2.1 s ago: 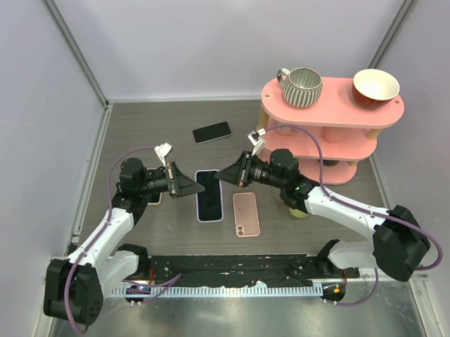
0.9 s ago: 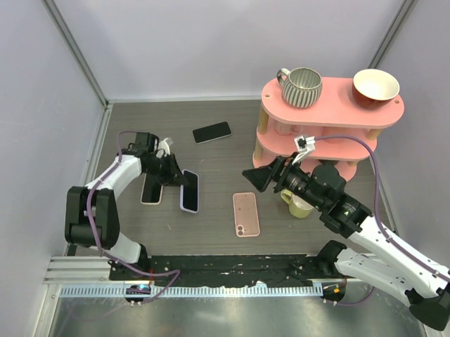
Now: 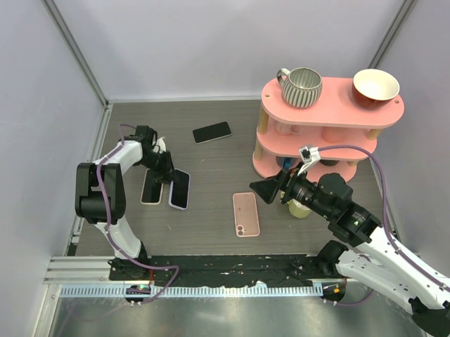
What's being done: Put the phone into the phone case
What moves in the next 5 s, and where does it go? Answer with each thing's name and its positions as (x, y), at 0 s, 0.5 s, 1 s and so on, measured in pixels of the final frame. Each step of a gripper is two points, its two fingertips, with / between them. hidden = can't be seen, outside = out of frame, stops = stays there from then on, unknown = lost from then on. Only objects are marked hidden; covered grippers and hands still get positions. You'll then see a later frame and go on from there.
black phone: (212, 132) (212, 132) (212, 132) (212, 132) (212, 134) (214, 138) (218, 146) (218, 146) (218, 146) (218, 147) (210, 167)
robot's left gripper: (174, 183)/(178, 182) (164, 185)/(173, 182) (159, 142)/(177, 135) (179, 126)/(192, 116) (196, 116)/(204, 104) (209, 131)/(219, 122) (207, 145)/(226, 144) (205, 147)/(225, 150) (207, 151)/(227, 156) (208, 153)/(225, 156) (202, 177)/(220, 176)
robot's right gripper: (251, 184)/(266, 178) (252, 185)/(267, 180) (253, 186)/(269, 181) (264, 177)/(283, 174) (268, 176)/(288, 173) (274, 177)/(293, 174) (278, 179)/(296, 176) (282, 179)/(300, 176) (285, 179)/(304, 177) (288, 181)/(307, 179) (280, 188)/(298, 188)

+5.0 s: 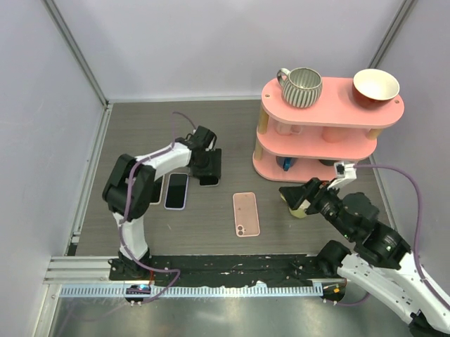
black phone: (210, 168) (207, 191) (207, 199) (208, 200) (208, 201) (208, 201) stops
robot's left gripper: (202, 178)/(220, 177) (200, 202)/(217, 198) (200, 211)/(216, 207) (201, 212)/(217, 208) (200, 212)/(216, 208) (200, 213)/(216, 209) stops
robot's right gripper: (280, 188)/(297, 188) (251, 188)/(264, 191) (225, 196)/(239, 198) (241, 192)/(258, 194) (240, 222)/(253, 204) (239, 216)/(252, 200) (234, 188)/(248, 192) (244, 186)/(252, 194) (246, 185)/(252, 194) (246, 190)/(252, 198) (246, 193)/(248, 196)

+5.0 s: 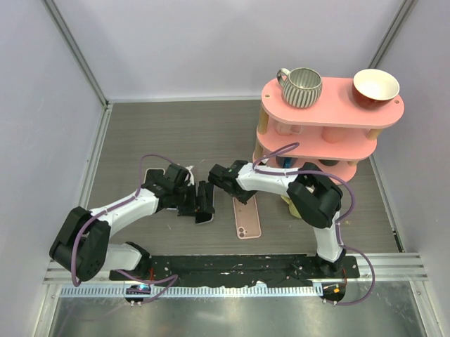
black phone: (205, 202) (205, 202) (204, 202) (204, 202) (204, 202) (205, 202) (204, 203) (204, 204) (204, 202) (218, 197) (230, 206)
pink phone case: (247, 216) (258, 211) (244, 214) (237, 213) (230, 212) stops
robot's right gripper: (246, 193)/(248, 196) (245, 197)/(245, 197) (224, 217)/(224, 217) (226, 232)/(226, 232) (229, 236)/(225, 226) (223, 224)/(229, 202) (220, 195)/(233, 198) (210, 193)/(220, 198) (210, 198)/(211, 198) (223, 193)/(224, 193) (236, 201)/(237, 201)

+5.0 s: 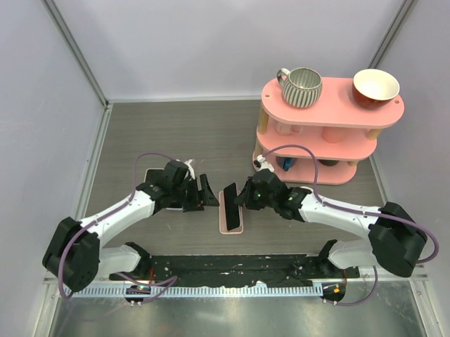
robot's left gripper: (204, 208)/(218, 203) (210, 210)/(219, 206) (209, 211)/(213, 210) (209, 207)/(209, 207) (210, 207)/(211, 207) (210, 207)/(211, 207) (211, 207)/(211, 207) (208, 209)/(208, 209) (210, 205)/(213, 204) (213, 204)/(219, 202) (216, 204)/(217, 204)
robot's right gripper: (237, 201)/(238, 201) (234, 203)/(235, 204) (234, 203)/(235, 203) (233, 203)/(234, 203) (229, 201)/(230, 202) (226, 201)/(227, 201) (227, 202)/(234, 203) (232, 201)/(247, 202) (236, 201)/(247, 201) (236, 204)/(238, 204) (230, 205)/(242, 205)

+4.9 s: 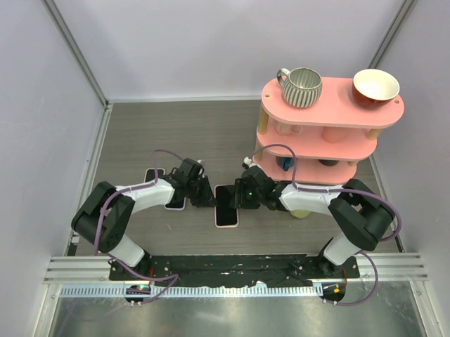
black phone: (226, 206) (228, 205) (229, 205) (228, 205) (227, 204) (223, 200) (220, 193) (222, 194) (224, 195) (224, 201) (226, 210)
pink phone case: (226, 206) (228, 205) (229, 205) (228, 205) (227, 204) (223, 200) (220, 193) (222, 194) (224, 195) (224, 201) (226, 210)
robot's left gripper: (215, 205)/(217, 204) (218, 205)/(218, 205) (218, 205)/(218, 205) (218, 205)/(218, 205) (217, 205)/(218, 205) (205, 195)/(213, 190) (212, 185)/(217, 181) (217, 183)/(217, 183) (218, 182)/(218, 181) (221, 192)/(221, 191) (224, 200)/(224, 199)
robot's right gripper: (231, 205)/(240, 205) (226, 203)/(239, 204) (229, 202)/(238, 204) (229, 202)/(237, 204) (228, 202)/(232, 203) (226, 201)/(227, 202) (223, 191)/(224, 191) (225, 196)/(226, 197) (231, 210)/(231, 210) (232, 199)/(233, 198) (228, 192)/(230, 192)

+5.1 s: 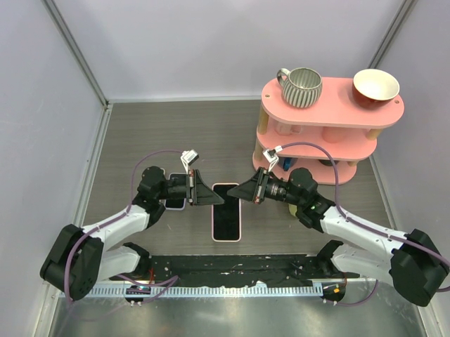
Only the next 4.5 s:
black phone: (226, 212) (226, 213) (227, 210) (226, 204) (225, 202) (217, 194) (205, 192) stops
pink phone case: (226, 212) (226, 213) (227, 210) (226, 204) (225, 202) (217, 194) (205, 192) stops
robot's left gripper: (224, 200)/(224, 200) (224, 201)/(224, 200) (224, 198)/(225, 197) (223, 192)/(224, 192) (210, 183)/(222, 180) (167, 172)/(190, 171) (161, 178)/(185, 177) (160, 178)/(185, 177) (160, 177)/(184, 176) (171, 172)/(191, 176)
robot's right gripper: (229, 192)/(229, 192) (232, 191)/(232, 191) (231, 195)/(235, 195) (234, 206)/(234, 206) (232, 204)/(233, 204) (222, 195)/(224, 196) (210, 192)/(212, 193) (209, 192)/(216, 195) (211, 183)/(230, 186) (250, 174)/(271, 175)

